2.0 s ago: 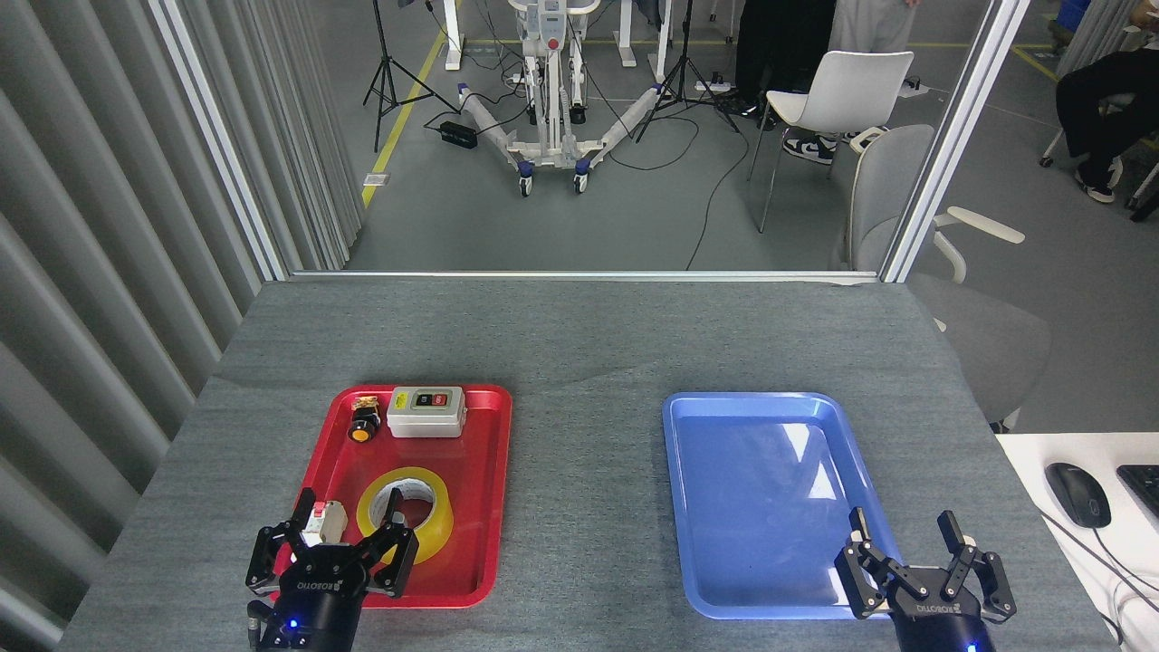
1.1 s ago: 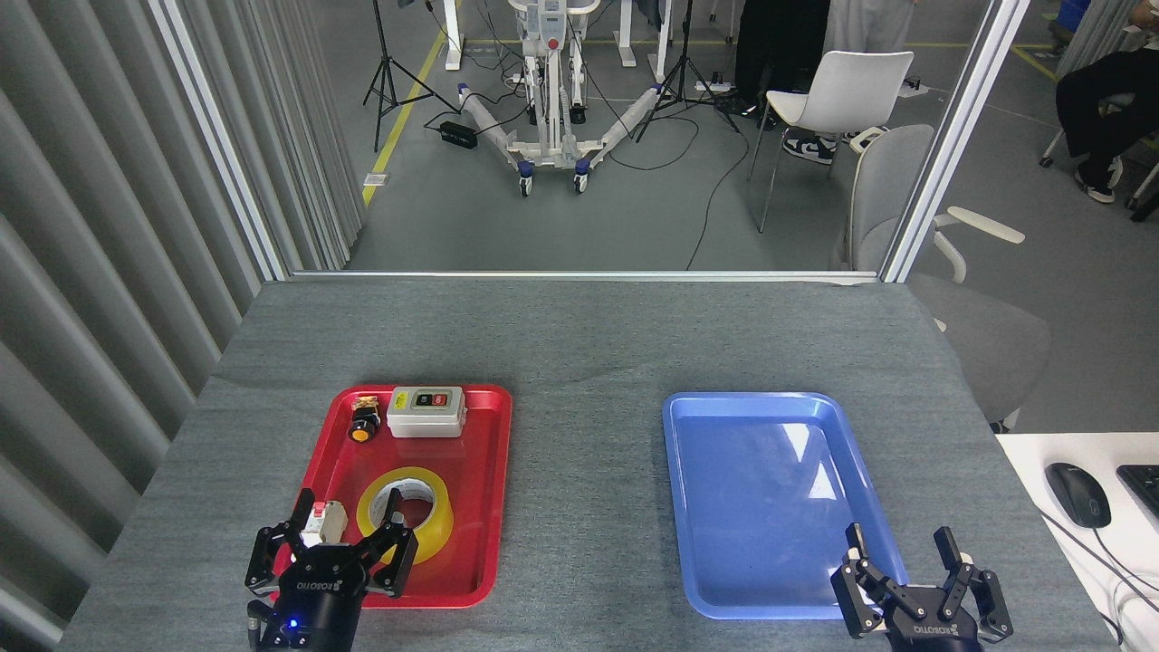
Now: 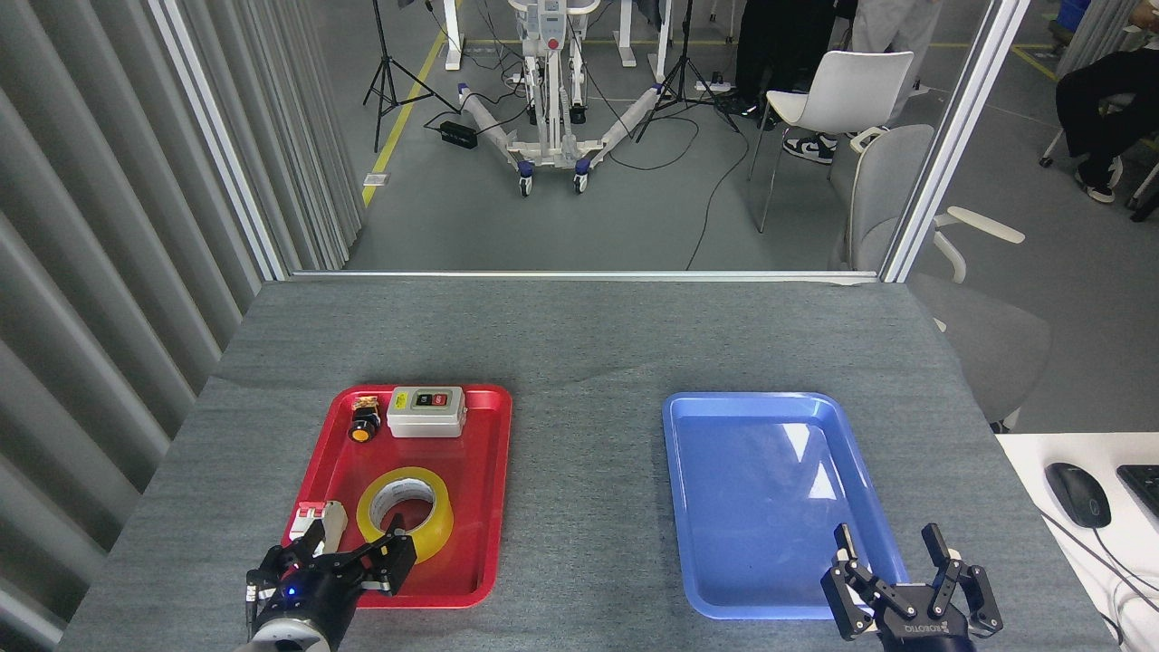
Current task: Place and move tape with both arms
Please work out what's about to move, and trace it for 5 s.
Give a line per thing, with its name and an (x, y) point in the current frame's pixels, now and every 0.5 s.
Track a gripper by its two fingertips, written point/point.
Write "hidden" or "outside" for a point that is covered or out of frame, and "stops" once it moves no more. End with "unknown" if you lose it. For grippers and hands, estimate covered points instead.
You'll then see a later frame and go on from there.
robot's left gripper: (319, 525)/(394, 517) (323, 491)/(397, 483) (325, 486)/(399, 481) (335, 494)/(407, 492) (361, 496)/(432, 498) (366, 450)/(434, 458) (333, 439)/(400, 452) (328, 468)/(395, 478) (352, 484)/(409, 499) stops
robot's right gripper: (930, 526)/(845, 527) (934, 529)/(849, 526) (936, 525)/(851, 523) (924, 527)/(838, 533) (944, 528)/(856, 528) (936, 515)/(849, 512) (922, 509)/(836, 505) stops

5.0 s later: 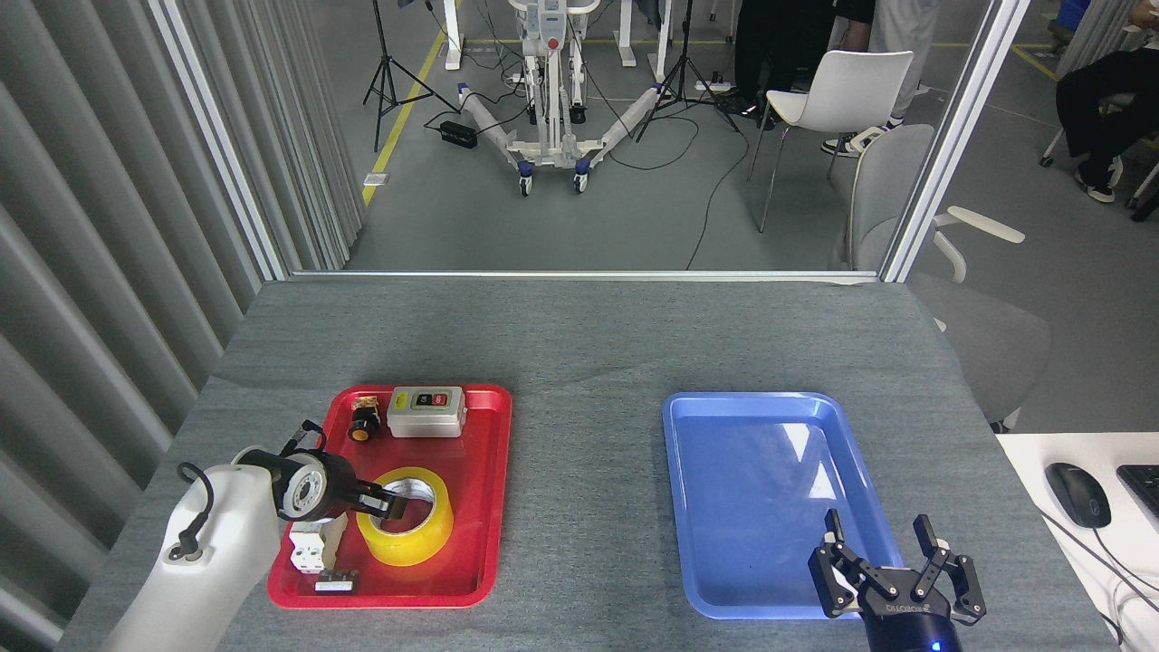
yellow tape roll: (404, 516) (404, 516) (407, 509) (437, 490) (502, 470) (532, 485) (611, 545) (640, 553) stops
robot's left gripper: (361, 486)/(400, 499) (367, 490)/(393, 499) (375, 491)/(387, 496) (398, 471)/(406, 474) (476, 467)/(482, 465) (520, 486)/(522, 483) (600, 545)/(602, 542) (629, 550)/(633, 548) stops
robot's right gripper: (920, 517)/(835, 513) (916, 519)/(831, 515) (916, 529)/(832, 525) (920, 528)/(835, 523) (923, 528)/(838, 522) (941, 506)/(869, 487) (901, 502)/(879, 489) (804, 579)/(801, 600) (769, 585)/(762, 618) (703, 550)/(698, 598) (666, 574)/(662, 635)

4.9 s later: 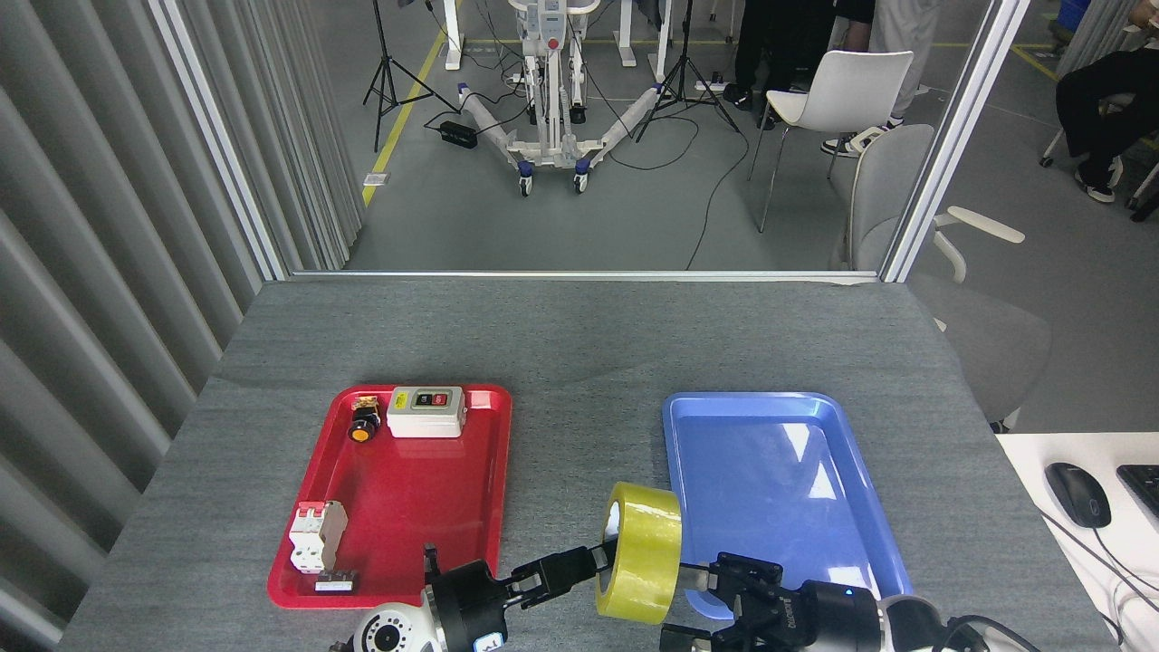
yellow tape roll: (637, 552) (637, 552) (637, 552) (636, 552) (637, 551) (646, 552) (661, 544) (774, 491) (812, 454) (823, 444) (812, 456)
robot's left gripper: (622, 548)/(626, 546) (622, 548)/(626, 546) (622, 548)/(625, 546) (621, 548)/(625, 546) (617, 545)/(622, 542) (577, 537)/(601, 525) (554, 535)/(582, 525) (399, 429)/(455, 433) (380, 432)/(456, 444) (372, 449)/(448, 458) (324, 479)/(401, 486)
robot's right gripper: (668, 574)/(663, 635) (629, 549)/(624, 606) (638, 535)/(632, 581) (636, 558)/(632, 587) (637, 567)/(635, 581) (637, 571)/(635, 583) (641, 570)/(641, 570) (766, 509)/(766, 509) (788, 452)/(788, 452) (798, 426)/(798, 426) (779, 455)/(779, 455)

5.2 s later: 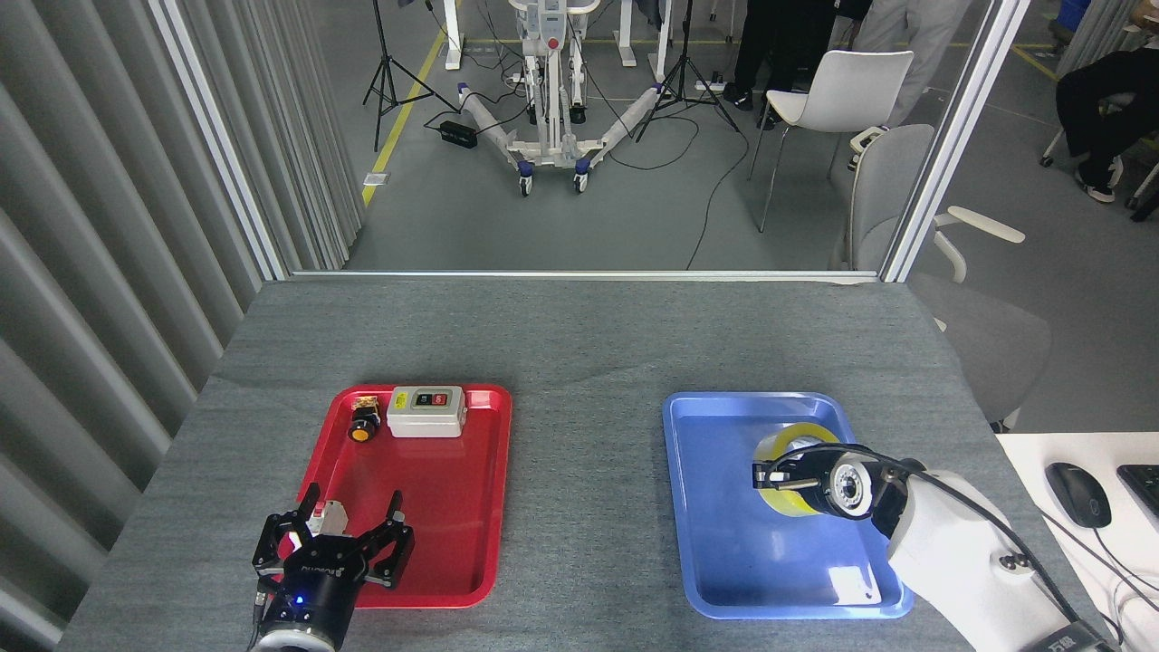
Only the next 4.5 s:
yellow tape roll: (800, 469) (786, 468) (783, 471) (769, 479) stops
robot's right gripper: (766, 467)/(766, 467) (750, 470)/(748, 470) (753, 472)/(745, 472) (767, 474)/(724, 472) (773, 464)/(714, 461) (785, 382)/(725, 388) (850, 365)/(784, 368) (910, 461)/(833, 462) (922, 497)/(839, 498) (934, 508)/(850, 506)

